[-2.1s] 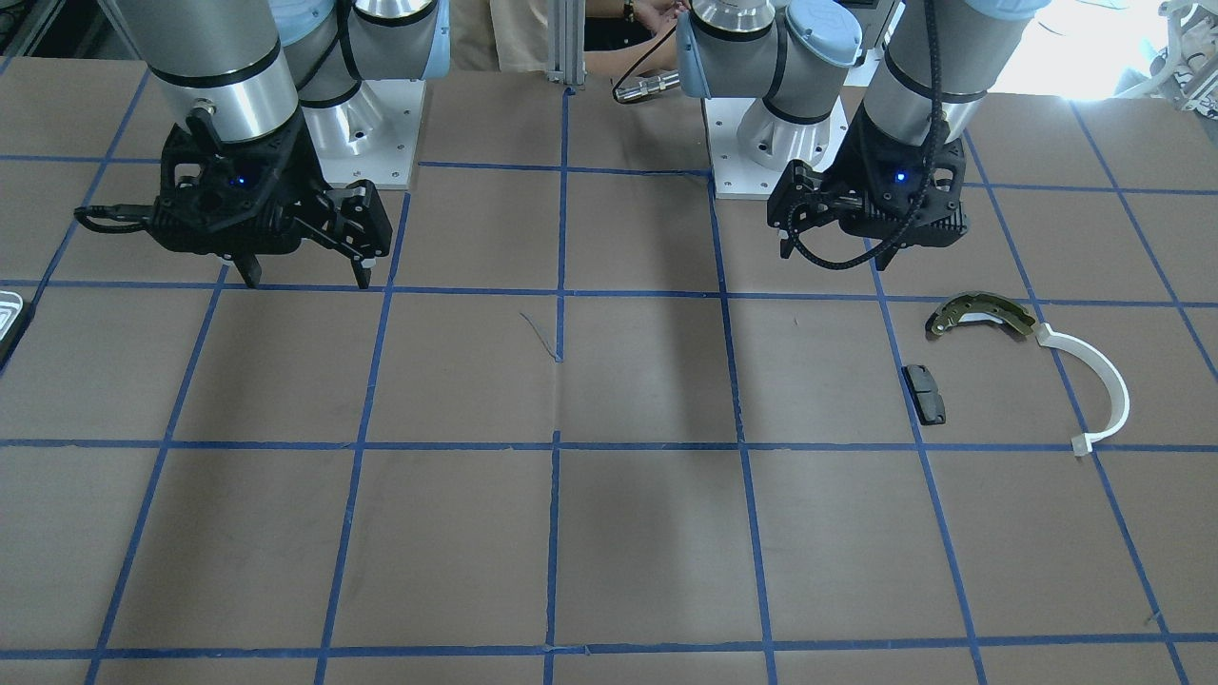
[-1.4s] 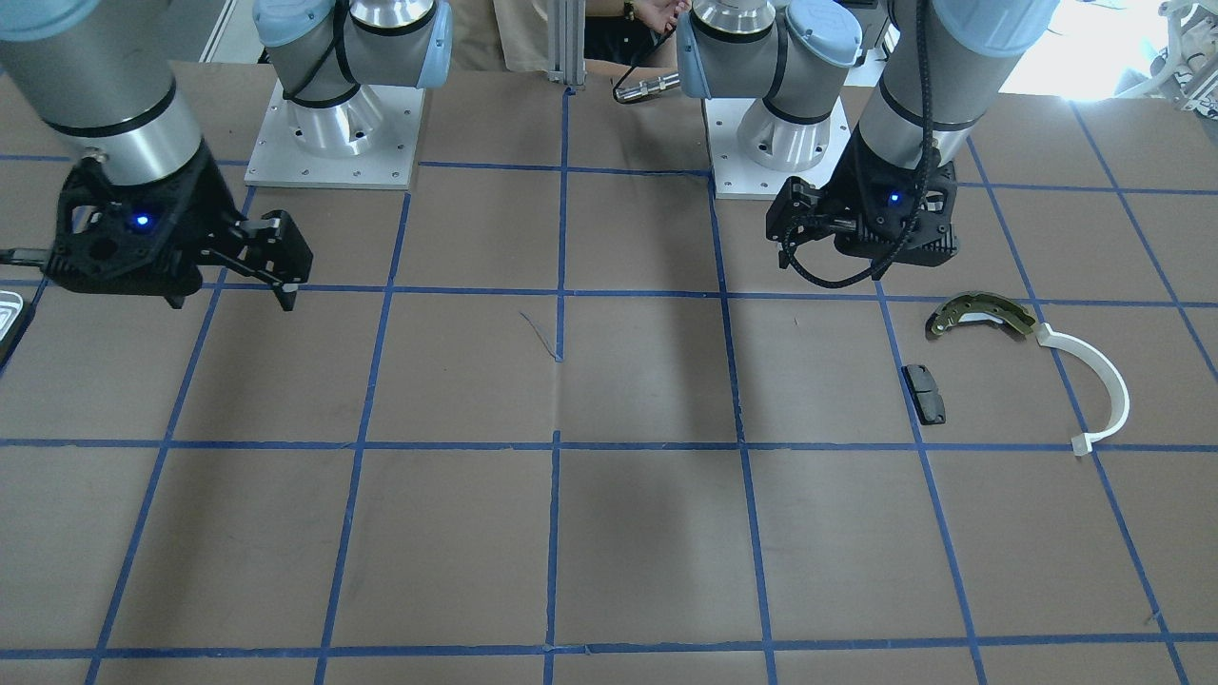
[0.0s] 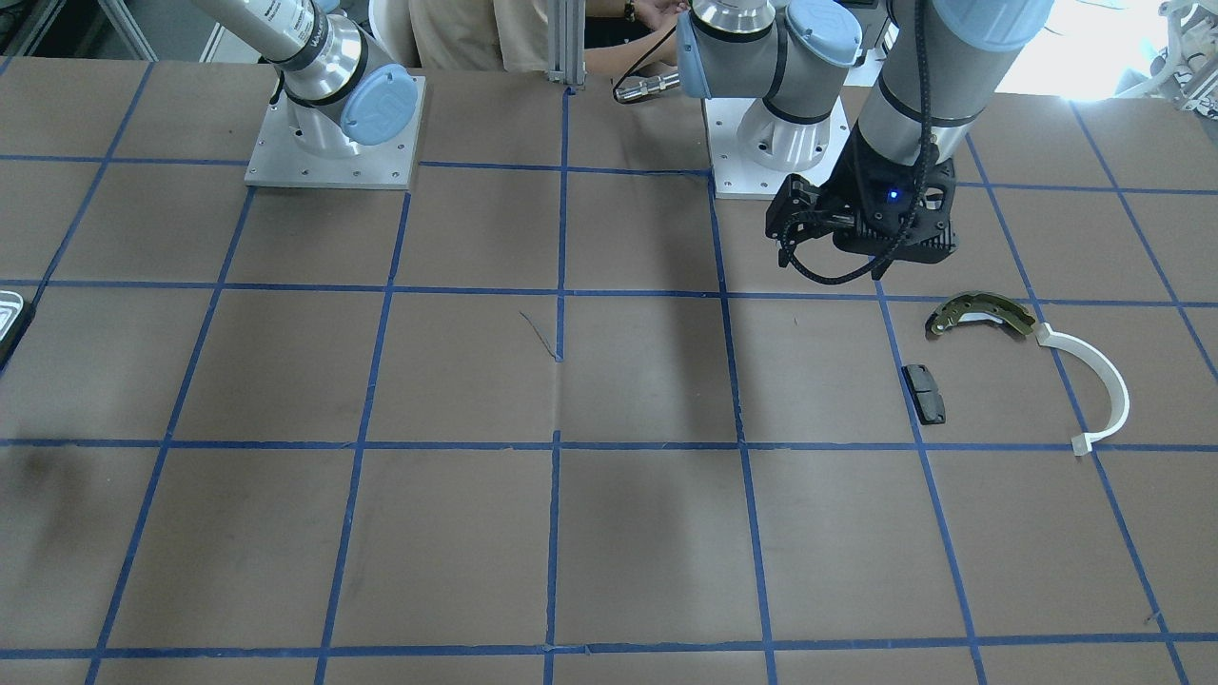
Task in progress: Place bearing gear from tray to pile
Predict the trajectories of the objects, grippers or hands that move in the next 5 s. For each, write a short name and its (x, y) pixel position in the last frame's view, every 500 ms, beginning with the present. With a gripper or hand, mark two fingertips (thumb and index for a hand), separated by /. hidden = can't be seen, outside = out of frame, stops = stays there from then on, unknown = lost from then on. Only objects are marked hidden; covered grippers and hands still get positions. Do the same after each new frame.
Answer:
robot's right gripper: outside outside outside outside outside outside outside (238, 416)/(216, 422) (477, 338)/(458, 339) (578, 330)/(561, 330) (569, 341)/(509, 338)

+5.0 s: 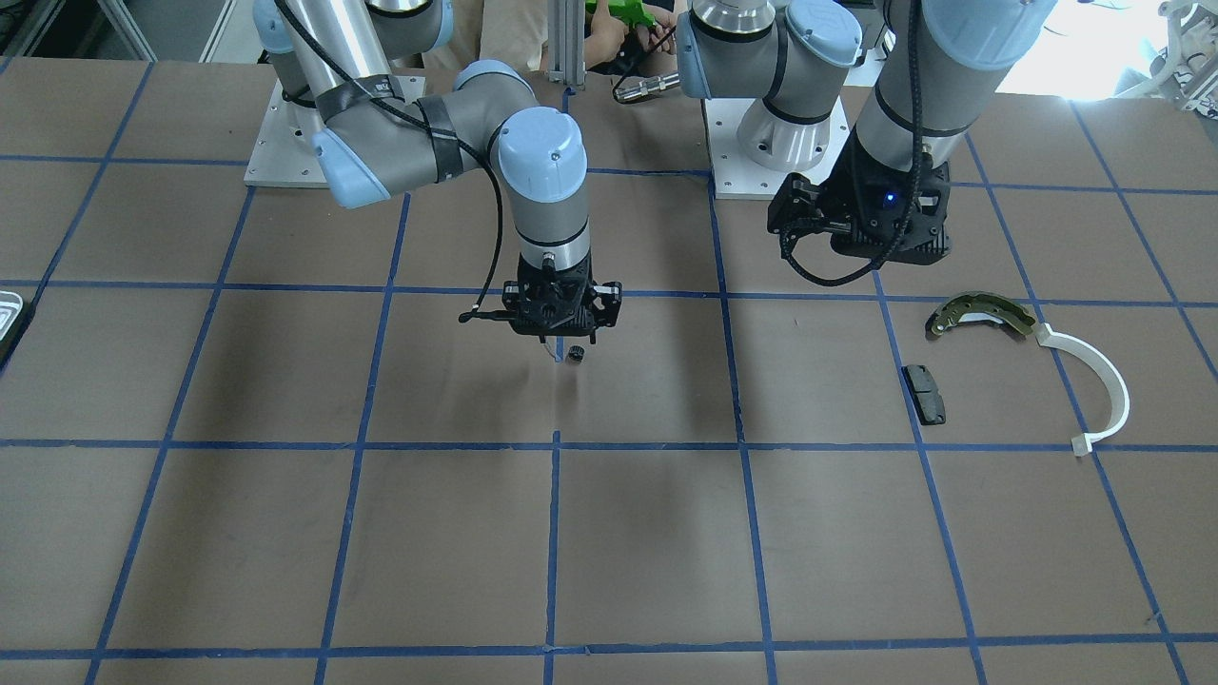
robot's left gripper: (865, 266)/(784, 256) (817, 277)/(741, 271) (732, 308)/(661, 300) (680, 347)/(612, 334) (643, 368)/(581, 353) (625, 363)/(566, 348) (614, 362)/(569, 349) (600, 360)/(583, 356) (626, 371)/(609, 367) (778, 392)/(759, 387) (925, 391)/(908, 385)
robot's right gripper: (574, 341)/(519, 338) (391, 355)/(314, 365) (161, 346)/(79, 379) (7, 316)/outside outside outside outside outside outside outside outside

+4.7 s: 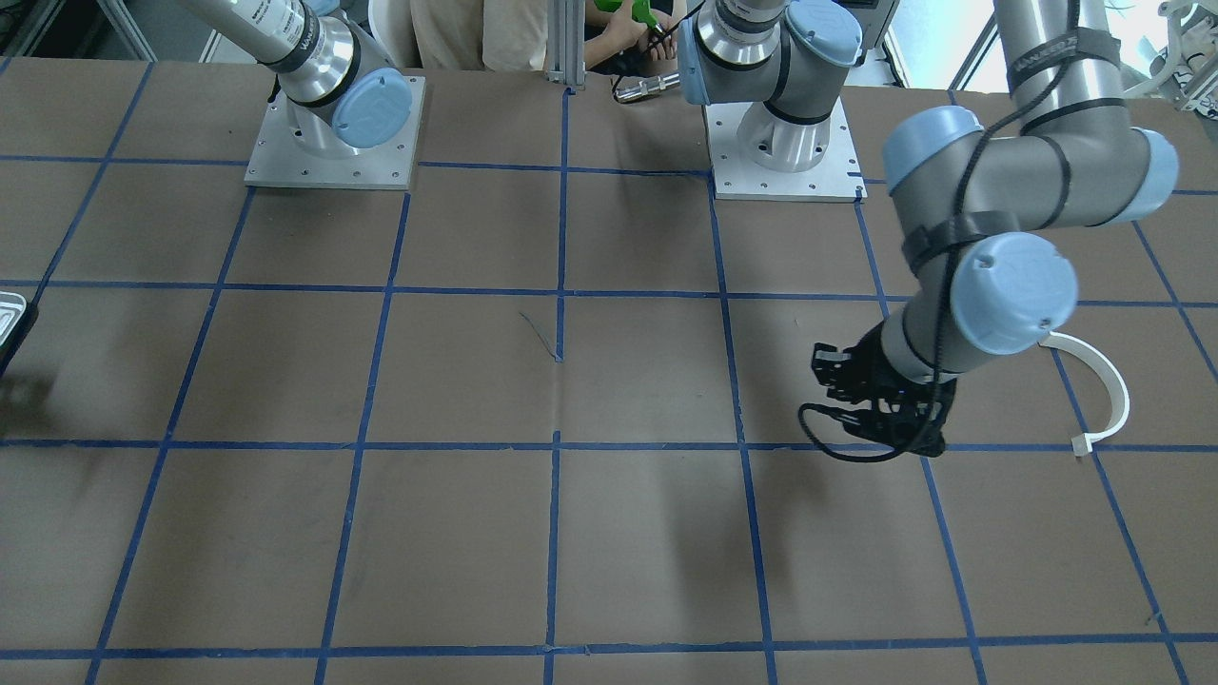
robot's left gripper: (844, 395)/(825, 390) (962, 395)/(945, 389) (1013, 393)/(996, 387) (1014, 384)/(983, 372) (1044, 383)/(979, 358) (1016, 381)/(949, 361) (954, 370)/(886, 353) (839, 366)/(768, 351) (718, 361)/(649, 352) (638, 361)/(574, 350) (621, 367)/(559, 355)
robot's right gripper: outside outside (39, 393)/(20, 407) (241, 420)/(221, 431) (481, 379)/(462, 384) (578, 349)/(559, 351) (590, 354)/(530, 363) (459, 371)/(380, 389) (358, 287)/(255, 301) (360, 243)/(259, 248) (354, 237)/(253, 241)

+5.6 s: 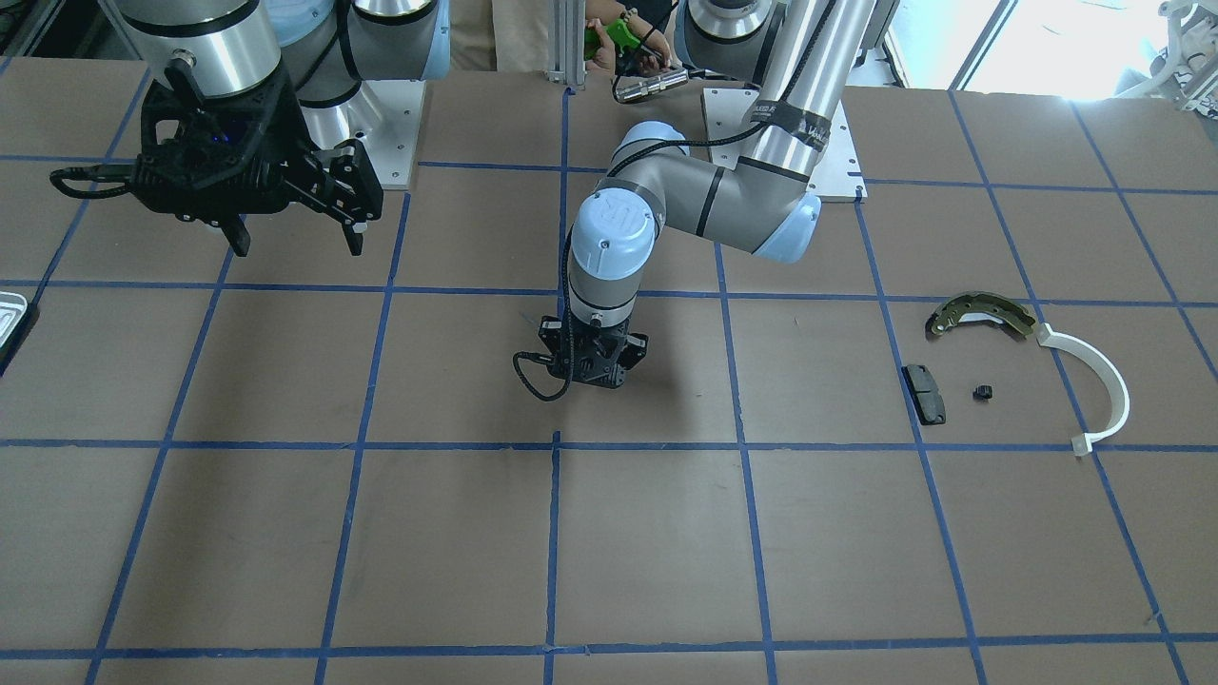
person's hand: (645, 38)/(660, 57) (643, 37)/(650, 56) (641, 37)/(640, 56) (643, 35)/(644, 53) (648, 32)/(660, 48) (655, 32)/(672, 48) (662, 36)/(681, 53) (660, 37)/(678, 53) (658, 38)/(674, 53) (660, 35)/(670, 51) (668, 29)/(666, 46)
robot's left gripper: (599, 371)/(575, 366) (614, 381)/(597, 377) (766, 393)/(748, 390) (938, 384)/(920, 379) (1012, 375)/(996, 370) (1013, 385)/(997, 380) (1014, 391)/(998, 387) (1014, 390)/(997, 386) (1045, 387)/(986, 370) (1038, 374)/(973, 355) (976, 355)/(903, 341)

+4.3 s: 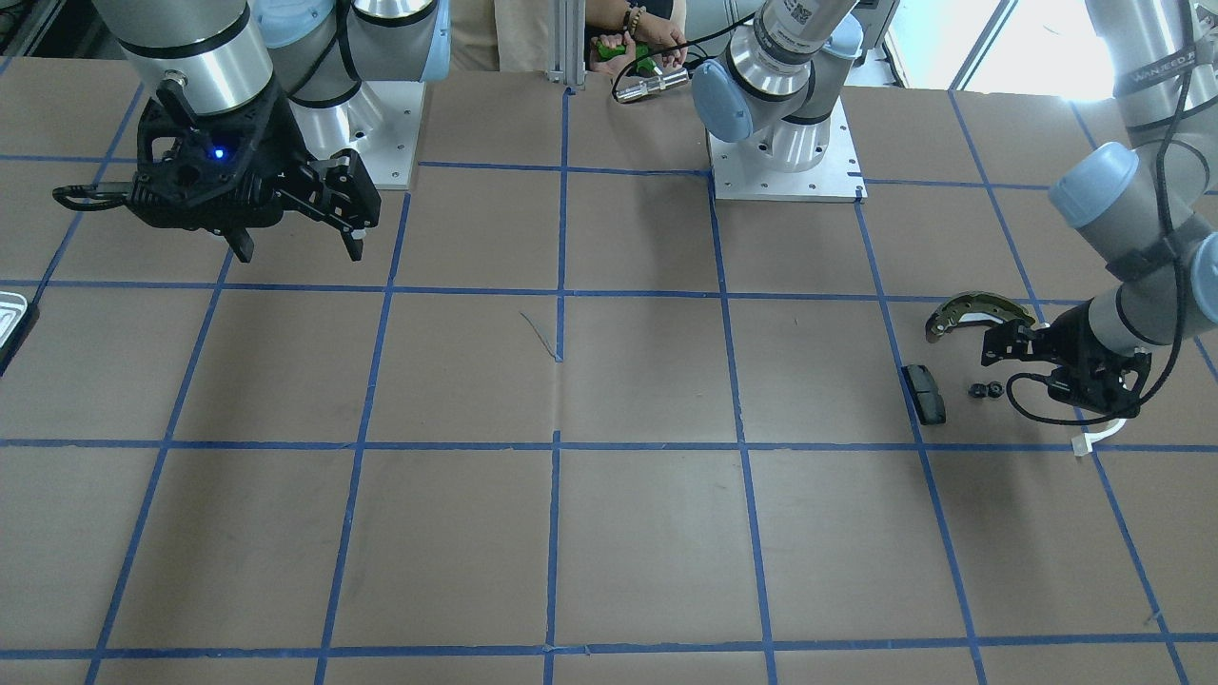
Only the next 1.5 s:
robot's left gripper: (1046, 380)/(983, 361) (1011, 366)/(943, 349) (922, 332)/(845, 320) (849, 263)/(768, 251)

